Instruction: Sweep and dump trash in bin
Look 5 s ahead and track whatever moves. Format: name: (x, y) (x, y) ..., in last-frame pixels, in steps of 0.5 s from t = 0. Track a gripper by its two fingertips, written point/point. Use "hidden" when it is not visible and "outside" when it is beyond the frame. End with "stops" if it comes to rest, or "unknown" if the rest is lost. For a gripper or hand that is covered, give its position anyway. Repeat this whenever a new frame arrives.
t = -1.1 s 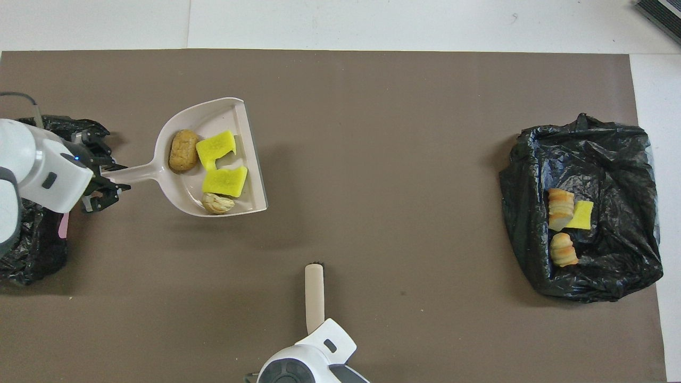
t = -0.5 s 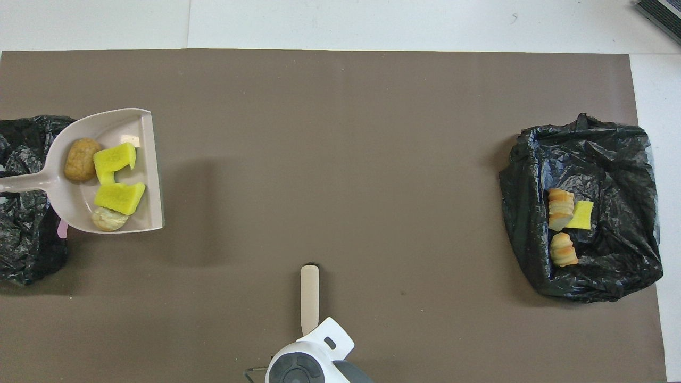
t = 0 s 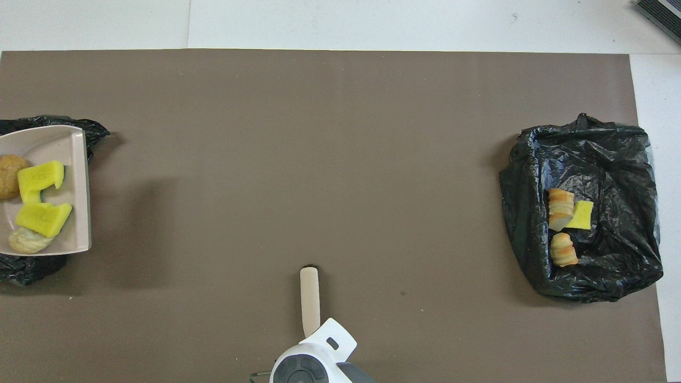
beige dustpan: (30, 190) (1, 196) hidden hidden hidden hidden (23, 166) (49, 151) (91, 148) (170, 147) (233, 143)
notched yellow sponge piece: (40, 179) hidden hidden (17, 197) (25, 198) (27, 198) hidden (24, 204) (24, 204) (24, 204) hidden
yellow sponge piece: (44, 218) hidden hidden (12, 219) (4, 212) (4, 212) hidden (4, 212) (4, 212) hidden hidden
pale pastry piece: (30, 239) hidden hidden (13, 251) (12, 252) (12, 252) (12, 252) (12, 252) (12, 252) (12, 252) hidden
robot's left gripper: outside outside outside outside outside outside outside outside (78, 199)/(67, 185) (179, 212)/(163, 204) (251, 203)/(235, 199)
robot's right gripper: (324, 362)/(306, 363) (331, 339)/(300, 338) (372, 275)/(325, 264) (491, 197)/(437, 192) (577, 192)/(513, 189) (619, 179)/(552, 170) (629, 177)/(563, 166) (633, 188)/(568, 176) (640, 193)/(575, 183) (646, 188)/(581, 180) (645, 188)/(581, 180)

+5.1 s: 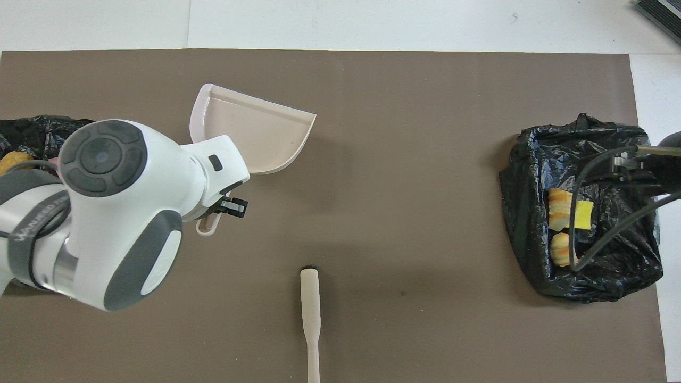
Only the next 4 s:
beige dustpan: (250, 141) (302, 157) stops
robot's left gripper: (274, 202)/(259, 200) (307, 207)/(290, 206) (289, 184)/(248, 188) (208, 161)/(164, 165) (137, 162)/(90, 161) (102, 161)/(49, 159) (72, 173)/(13, 167) (63, 180)/(2, 175) (65, 182)/(5, 176)

